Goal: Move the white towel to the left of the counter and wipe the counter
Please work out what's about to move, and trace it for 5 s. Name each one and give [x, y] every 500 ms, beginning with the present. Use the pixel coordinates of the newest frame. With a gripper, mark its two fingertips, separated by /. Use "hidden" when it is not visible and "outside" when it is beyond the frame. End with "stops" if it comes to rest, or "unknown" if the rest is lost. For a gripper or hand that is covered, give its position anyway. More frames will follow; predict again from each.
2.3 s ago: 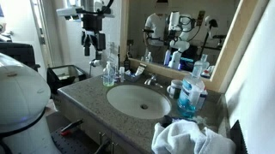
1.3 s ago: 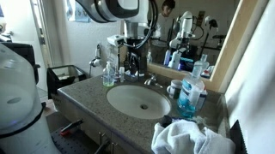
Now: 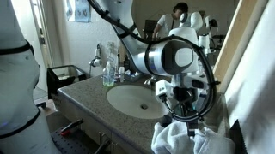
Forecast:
white towel: [191, 141] [191, 142] [191, 142] [192, 143] [185, 128] [178, 113] [168, 97] [145, 79] [122, 61] [105, 70] [87, 78]
black bottle cap: [166, 121] [166, 121] [166, 121] [166, 121] hidden hidden hidden hidden [168, 127] stops
gripper: [192, 134]/[185, 119] [198, 142]/[191, 127] [198, 142]/[195, 136] [199, 144]/[199, 142] [198, 132]/[199, 131] [186, 96]/[187, 96] [172, 65]/[173, 65] [155, 45]/[155, 45] [126, 38]/[126, 38] [101, 46]/[101, 45] [81, 55]/[81, 54]

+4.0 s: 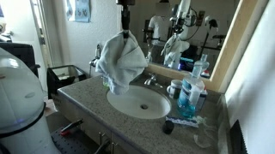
white towel: [122, 61] [105, 70] [87, 78] [76, 84] [77, 86] [78, 89] [82, 91] [80, 92] [75, 90] [79, 86] [82, 86]
gripper: [126, 38]/[126, 38] [101, 46]/[101, 45] [81, 55]/[81, 54] [80, 70]/[79, 69] [84, 73]/[84, 73] [86, 74]/[85, 74] [95, 87]/[95, 87] [94, 89]/[94, 89] [79, 82]/[79, 81] [89, 79]/[88, 78] [96, 83]/[95, 83]

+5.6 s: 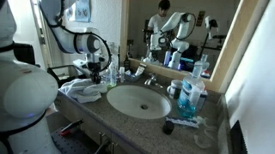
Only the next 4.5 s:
white towel: [83, 90] [78, 91] [74, 89] [79, 87] [81, 87] [79, 88] stops
gripper: [97, 89]/[96, 88] [89, 88]/[88, 88] [84, 85]/[83, 84] [90, 84]/[90, 83] [94, 85]/[93, 84] [91, 86]/[90, 86] [88, 86]/[87, 85] [91, 85]/[89, 84] [91, 83]/[87, 78] [93, 73]/[88, 68]

